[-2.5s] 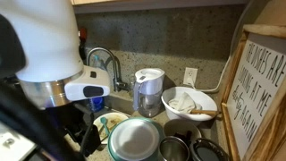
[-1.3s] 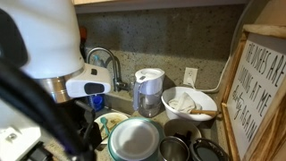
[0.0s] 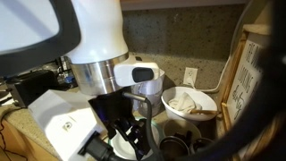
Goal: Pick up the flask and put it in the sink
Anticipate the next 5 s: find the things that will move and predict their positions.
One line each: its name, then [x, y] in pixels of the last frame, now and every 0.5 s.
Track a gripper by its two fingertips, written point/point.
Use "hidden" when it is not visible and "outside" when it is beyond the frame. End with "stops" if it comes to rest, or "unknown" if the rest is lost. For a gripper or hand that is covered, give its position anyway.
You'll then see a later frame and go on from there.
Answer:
gripper: [140, 154]/[114, 137] [158, 156]/[130, 139] [169, 159]/[140, 142] outside/[145, 144] [179, 159]/[150, 144] [180, 154]/[152, 140] [178, 152]/[152, 139] [178, 153]/[153, 139] [172, 152]/[160, 145] [166, 150]/[164, 149] [164, 151]/[162, 150]

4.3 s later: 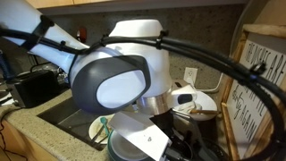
stainless steel flask: [175, 154] [176, 153] [173, 147] [162, 128] [145, 107] [133, 98] [128, 94] [117, 95] [108, 100] [105, 106] [105, 111]
gripper: [168, 150]/[164, 148] [165, 152]/[163, 151] [163, 142]/[161, 141] [155, 112]/[154, 111] [137, 91]/[136, 90] [127, 85]/[126, 84] [123, 82]/[121, 82] [114, 82]/[113, 82] [103, 90]/[102, 89] [101, 96]/[99, 96] [102, 101]/[101, 101]

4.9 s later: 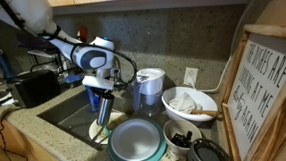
stainless steel flask: [105, 110] [108, 115] [109, 117] [110, 118] [110, 120] [111, 120] [115, 119] [120, 118] stops
gripper: [101, 100]/[100, 100] [104, 107]/[102, 107] [104, 111]/[103, 111] [104, 111]/[103, 111] [107, 111]/[100, 111] [111, 109]/[97, 109] [113, 100]/[98, 101] [111, 97]/[97, 97] [113, 94]/[98, 94] [113, 92]/[97, 90] [116, 90]/[101, 88]

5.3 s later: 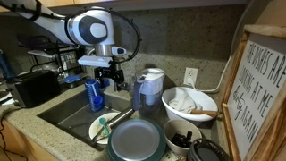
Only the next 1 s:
gripper: [118, 90]/[104, 88] [119, 93]/[105, 90] [119, 96]/[106, 91]

